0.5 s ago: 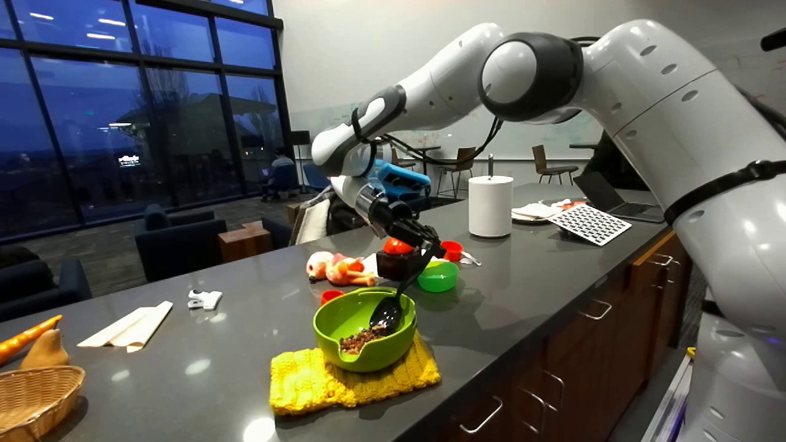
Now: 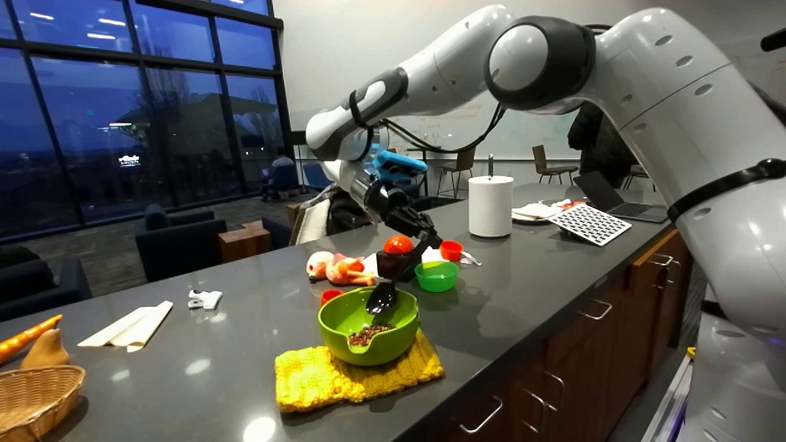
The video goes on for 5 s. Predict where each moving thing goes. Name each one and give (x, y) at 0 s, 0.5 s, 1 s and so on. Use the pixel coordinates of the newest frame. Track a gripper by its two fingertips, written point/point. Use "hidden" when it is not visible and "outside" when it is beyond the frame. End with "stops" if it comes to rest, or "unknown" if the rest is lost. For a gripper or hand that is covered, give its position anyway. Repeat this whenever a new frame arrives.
black serving spoon: (398, 274) (394, 250) (391, 226) (392, 220) (394, 236) (399, 254) (404, 273) (408, 288) (413, 300) (425, 319) (425, 319)
gripper: (440, 245)/(438, 245) (433, 232)/(432, 232) (429, 212)/(428, 212) (427, 213)/(426, 213) (429, 234)/(428, 233) (438, 259)/(437, 258) (444, 276)/(443, 275) (449, 289)/(448, 288) (453, 295)/(447, 291) (456, 296)/(438, 284) (449, 287)/(426, 280)

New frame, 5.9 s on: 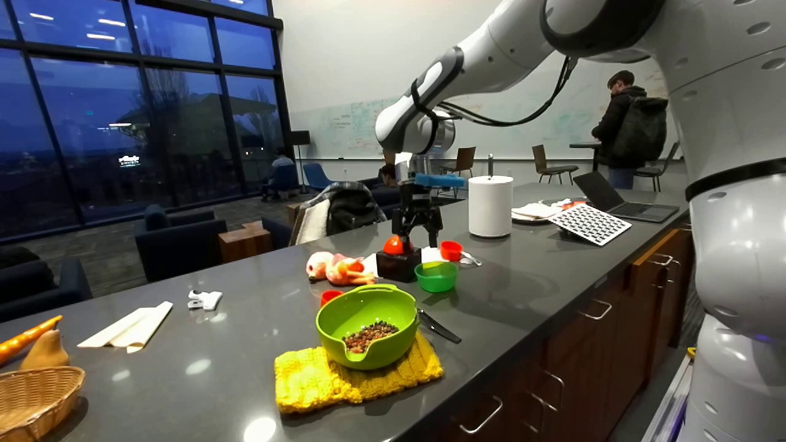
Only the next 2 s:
gripper: (433, 248)/(408, 252) (431, 234)/(405, 239) (430, 225)/(403, 233) (420, 219)/(392, 227) (401, 221)/(371, 230)

